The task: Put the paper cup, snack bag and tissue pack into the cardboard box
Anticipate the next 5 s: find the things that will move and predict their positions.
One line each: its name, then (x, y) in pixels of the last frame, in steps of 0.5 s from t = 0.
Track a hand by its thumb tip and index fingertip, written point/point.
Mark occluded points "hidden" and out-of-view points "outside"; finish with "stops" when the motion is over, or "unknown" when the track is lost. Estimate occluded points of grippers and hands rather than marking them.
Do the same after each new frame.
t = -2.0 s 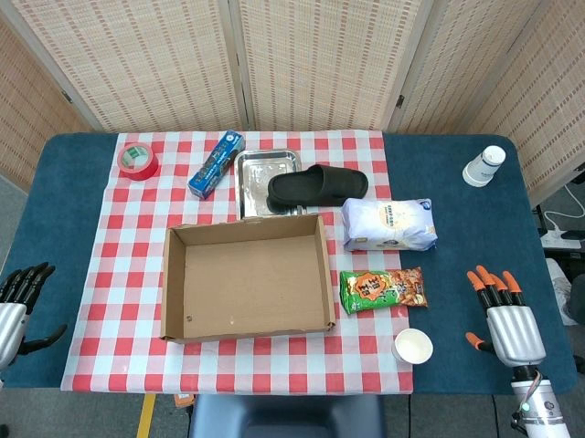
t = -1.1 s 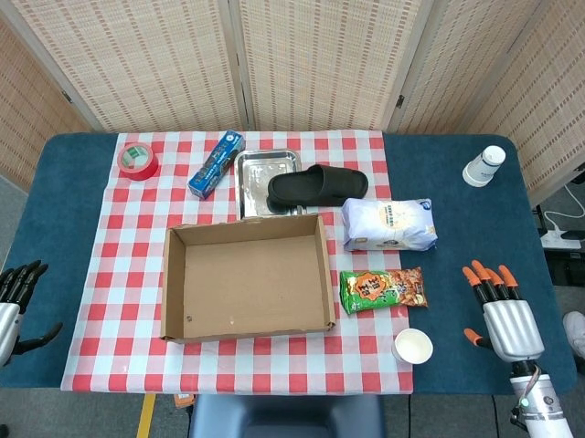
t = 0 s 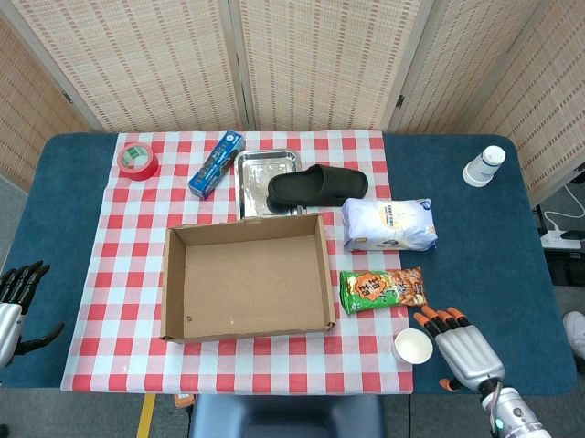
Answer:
white paper cup: (411, 347) (411, 347) (411, 347) (409, 350) (412, 344) (393, 298) (317, 265) (254, 265) (212, 285) (208, 306) (210, 316)
right robot hand: (441, 382)/(415, 315) (412, 372)/(383, 312) (412, 371)/(389, 323) (414, 370)/(396, 334) (415, 363)/(400, 326) (402, 320)/(382, 279) (325, 285)/(303, 249) (279, 273)/(254, 230) (295, 276)/(263, 214) (388, 296)/(357, 231) (416, 312)/(399, 253)

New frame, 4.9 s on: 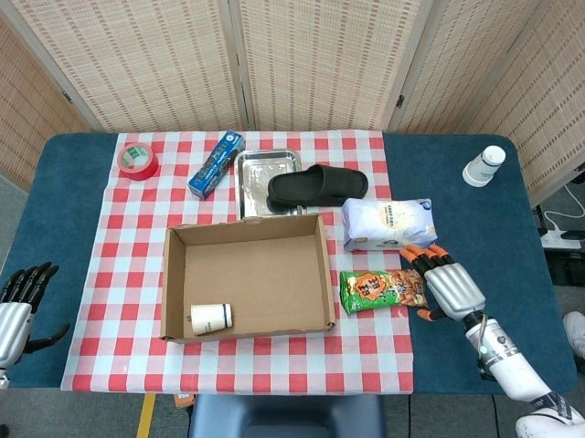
white paper cup: (210, 318) (210, 305) (209, 307) (210, 318) (209, 308) (209, 303) (209, 315) (209, 315) (209, 305) (209, 308) (209, 314)
green and orange snack bag: (383, 289) (383, 289) (383, 289) (383, 289) (383, 289) (382, 290) (387, 287) (383, 274) (318, 257) (262, 277) (263, 293)
left robot hand: (69, 324)/(58, 266) (65, 323)/(52, 265) (62, 323)/(48, 264) (61, 322)/(48, 264) (61, 321)/(47, 264) (60, 320)/(46, 263) (61, 320)/(47, 263) (61, 321)/(47, 263) (65, 322)/(51, 265) (62, 322)/(47, 264) (60, 321)/(45, 263)
right robot hand: (419, 312)/(401, 252) (407, 313)/(390, 256) (399, 313)/(381, 260) (394, 312)/(378, 265) (392, 308)/(377, 265) (389, 307)/(379, 269) (395, 299)/(388, 269) (400, 286)/(387, 255) (340, 266)/(320, 232) (281, 279)/(257, 244) (294, 282)/(261, 221)

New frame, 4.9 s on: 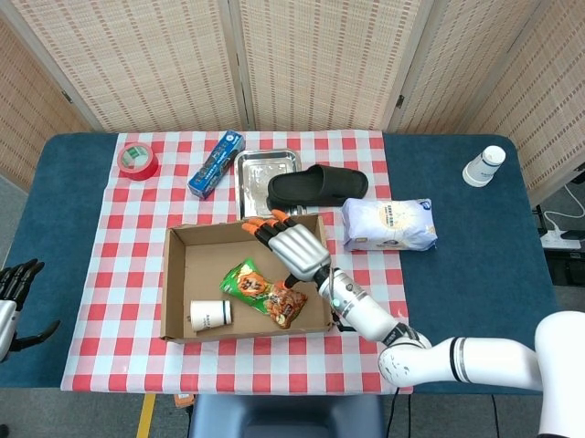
pale blue tissue pack: (388, 224) (388, 224) (388, 224) (388, 224) (388, 224) (389, 224) (389, 221) (344, 215) (271, 261) (247, 279) (233, 260)
right robot hand: (279, 287)/(243, 226) (356, 262)/(333, 200) (404, 248)/(388, 187) (410, 245)/(396, 189) (397, 243)/(384, 192) (388, 243)/(374, 195) (388, 238)/(376, 195) (350, 238)/(334, 187) (287, 283)/(261, 230) (269, 295)/(234, 240) (279, 290)/(237, 226)

